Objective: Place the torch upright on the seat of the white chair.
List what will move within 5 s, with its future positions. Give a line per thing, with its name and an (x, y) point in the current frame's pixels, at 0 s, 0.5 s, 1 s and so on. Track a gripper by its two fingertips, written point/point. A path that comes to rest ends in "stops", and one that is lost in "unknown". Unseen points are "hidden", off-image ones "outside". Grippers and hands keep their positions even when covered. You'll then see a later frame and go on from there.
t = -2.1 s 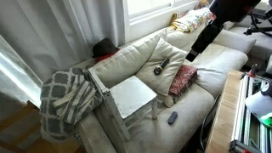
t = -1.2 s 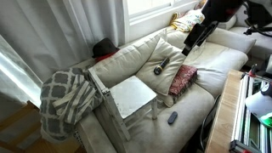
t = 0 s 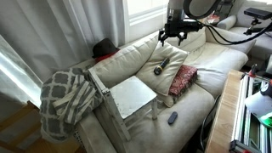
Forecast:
gripper: (178, 45)/(163, 46) (178, 45)/(163, 46) (180, 46)/(167, 48) (173, 52)/(162, 53) (170, 55)/(160, 54) (172, 56)/(162, 55) (171, 59)/(162, 57) (171, 62)/(162, 61) (167, 64)/(163, 63) (164, 61)/(160, 59) (156, 54)/(151, 53)

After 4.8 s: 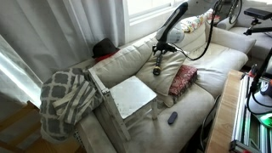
black and yellow torch: (158, 65) (159, 65) (159, 65) (159, 65) (159, 65) (156, 64) (151, 60) (149, 59) (148, 61) (143, 67) (138, 73)
gripper: (159, 57)/(154, 55) (161, 53)/(154, 51) (167, 60)/(158, 60) (164, 64)/(156, 64) (160, 66)/(156, 66) (155, 65)/(154, 65) (148, 61)/(147, 61) (142, 61)/(142, 61) (143, 62)/(142, 63) (135, 69)/(135, 69) (129, 77)/(129, 78)

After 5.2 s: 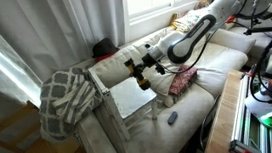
black and yellow torch: (137, 74) (136, 77) (134, 78) (133, 79) (134, 79) (132, 80) stops
gripper: (129, 78)/(129, 78) (128, 79)/(128, 80) (123, 81)/(123, 82) (123, 83)/(124, 84) (125, 79)/(125, 80) (123, 80)/(123, 81) (123, 81)/(123, 83) (122, 76)/(123, 83) (126, 76)/(128, 83) (131, 77)/(134, 84) (137, 72)/(139, 79)

